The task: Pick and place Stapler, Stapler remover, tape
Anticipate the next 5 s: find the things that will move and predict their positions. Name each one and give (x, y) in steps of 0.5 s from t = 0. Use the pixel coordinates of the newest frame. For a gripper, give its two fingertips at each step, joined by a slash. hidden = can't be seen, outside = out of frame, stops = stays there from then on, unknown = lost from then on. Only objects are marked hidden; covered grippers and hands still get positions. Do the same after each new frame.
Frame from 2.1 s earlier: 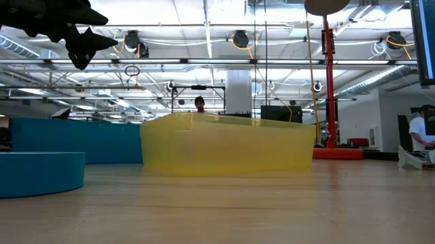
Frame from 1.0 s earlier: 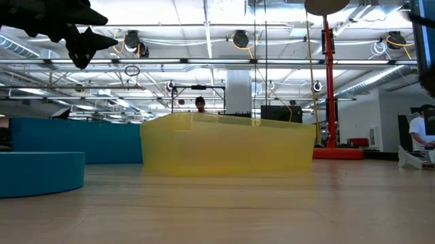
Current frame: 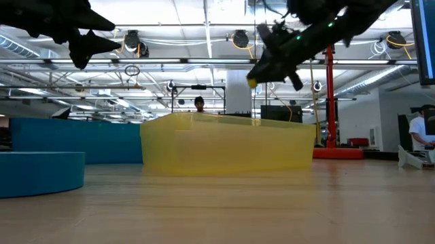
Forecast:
robot's right gripper: (248, 78)/(251, 81) (237, 111)/(240, 112) (243, 131)/(245, 131) (245, 132)/(248, 133) (243, 131)/(249, 132) (296, 97)/(300, 99) (365, 87)/(375, 89) (408, 124)/(428, 126) (420, 144)/outside (410, 151)/outside (425, 163)/outside

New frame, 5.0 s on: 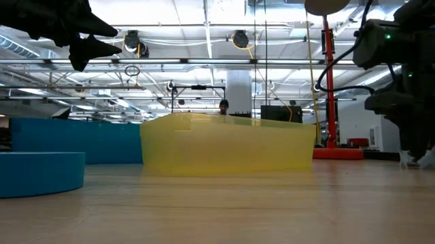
light grey staple remover: (418, 159) (415, 158) (412, 158) (409, 158) (402, 151) (394, 148) (382, 157) (381, 157) (381, 157) (382, 157) (356, 116)
robot's right gripper: (425, 163)/outside (425, 163)/outside (413, 156)/(421, 156) (410, 150)/(410, 150) (394, 147)/(394, 147) (384, 132)/(384, 132) (363, 112)/(363, 112) (376, 102)/(383, 109) (383, 124)/(405, 140) (384, 155)/(402, 169) (368, 144)/(369, 145)

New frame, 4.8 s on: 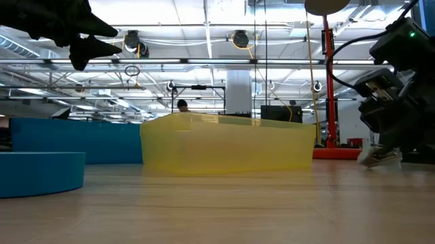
light grey staple remover: (379, 155) (322, 59) (255, 49) hidden hidden hidden hidden hidden hidden hidden hidden
robot's right gripper: (381, 159)/(384, 161) (328, 69)/(328, 69) (262, 52)/(262, 52) (238, 111)/(238, 111) (242, 135)/(242, 135) (243, 113)/(245, 115) (398, 47)/(400, 53) outside outside outside outside

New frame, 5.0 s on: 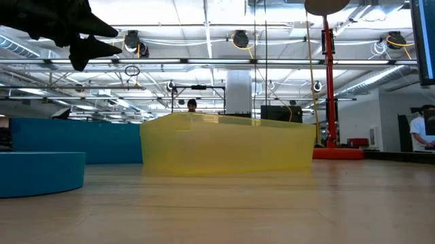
robot's left gripper: (124, 50)/(121, 34) (124, 50)/(121, 34) (124, 50)/(121, 34) (124, 50)/(121, 34) (124, 50)/(121, 33) (124, 50)/(121, 33) (124, 50)/(121, 33) (124, 49)/(122, 32) (128, 28)/(125, 7) (133, 33)/(134, 13) (110, 45)/(117, 25)
robot's right gripper: outside outside outside outside (350, 62)/(350, 62) (246, 85)/(246, 85) (237, 141)/(237, 141) (232, 123)/(233, 127) (271, 32)/(271, 33) (324, 41)/(324, 41) (344, 44)/(344, 44)

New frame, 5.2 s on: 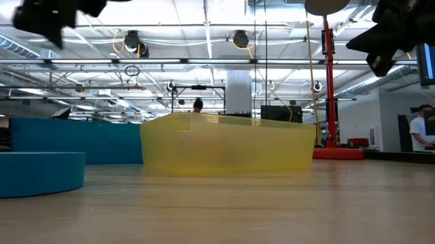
yellow tape roll: hidden hidden hidden hidden hidden (12, 26) (91, 33) (119, 79) (79, 120) hidden hidden
robot's left gripper: (68, 49)/(80, 31) (14, 67)/(25, 56) outside outside outside outside (113, 54)/(115, 50) (111, 91)/(113, 90) (64, 127)/(67, 128) (55, 149)/(58, 150) (47, 154)/(52, 156)

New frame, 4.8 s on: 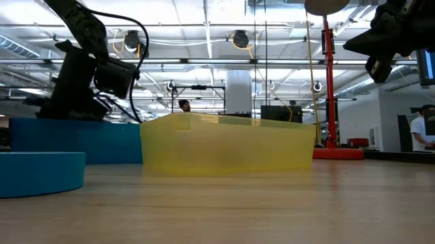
robot's left gripper: (43, 153)/(47, 154) (43, 151)/(52, 155) (89, 105)/(102, 103) (160, 37)/(165, 21) (160, 38)/(166, 23) (160, 37)/(166, 23) (160, 37)/(165, 22) (160, 37)/(165, 22) (160, 37)/(164, 22) (158, 40)/(162, 26) (158, 39)/(162, 25)
robot's right gripper: (345, 48)/(345, 48) (345, 47)/(345, 48) (350, 11)/(350, 11) outside outside outside outside outside outside outside outside

